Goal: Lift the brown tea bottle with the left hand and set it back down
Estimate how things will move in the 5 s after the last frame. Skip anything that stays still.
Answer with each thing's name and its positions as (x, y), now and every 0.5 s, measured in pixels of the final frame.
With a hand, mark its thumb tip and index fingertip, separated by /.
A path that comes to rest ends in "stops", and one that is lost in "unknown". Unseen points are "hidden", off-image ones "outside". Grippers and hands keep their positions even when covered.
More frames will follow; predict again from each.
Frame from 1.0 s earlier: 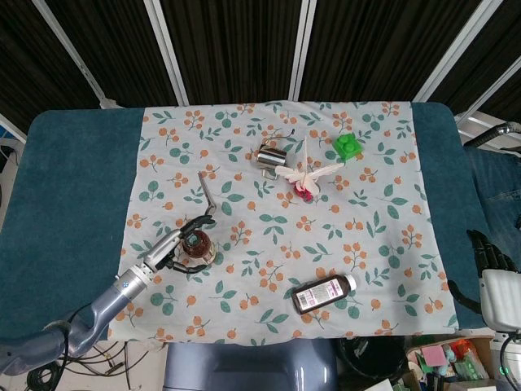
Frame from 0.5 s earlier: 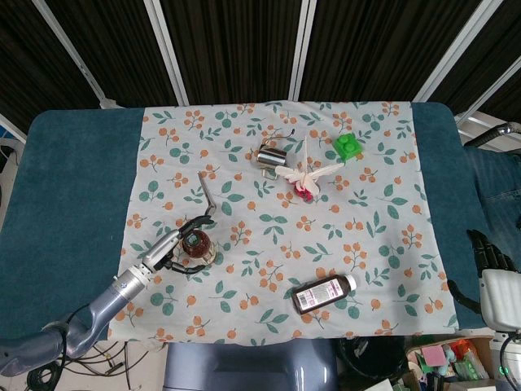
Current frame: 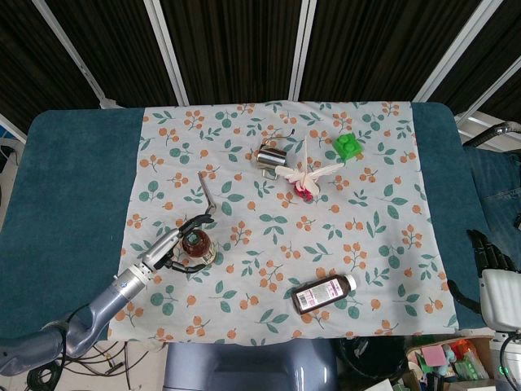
brown tea bottle: (199, 247) (200, 246) (200, 245) (198, 241) (201, 229) (204, 215) (200, 202) (197, 191) (203, 200) (208, 211) (205, 208)
left robot hand: (205, 265)/(214, 220) (206, 261)/(216, 231) (207, 258)/(216, 238) (206, 253)/(214, 234) (210, 243)/(219, 222) (205, 231)/(224, 201) (203, 218)/(220, 184) (198, 197)/(217, 181) (204, 204)/(221, 191) (211, 224)/(225, 202) (202, 218)/(222, 194)

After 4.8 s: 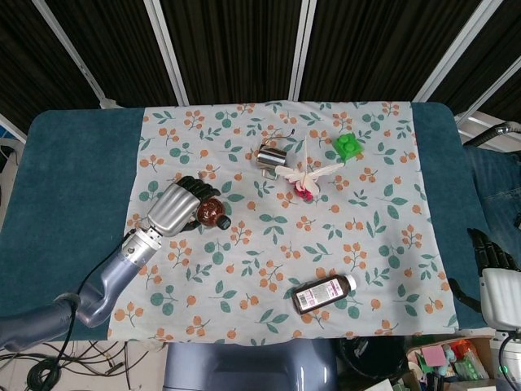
brown tea bottle: (204, 209) (206, 206) (208, 204) (203, 208) (201, 214) (207, 225) (202, 229) (200, 236) (201, 242) stops
left robot hand: (201, 222)/(221, 194) (203, 212)/(224, 193) (203, 205)/(226, 194) (200, 216)/(222, 199) (200, 231)/(220, 205) (209, 240)/(224, 214) (210, 240)/(218, 223) (208, 246)/(215, 229) (210, 254)/(217, 229) (200, 256)/(207, 207) (177, 249)/(182, 200)

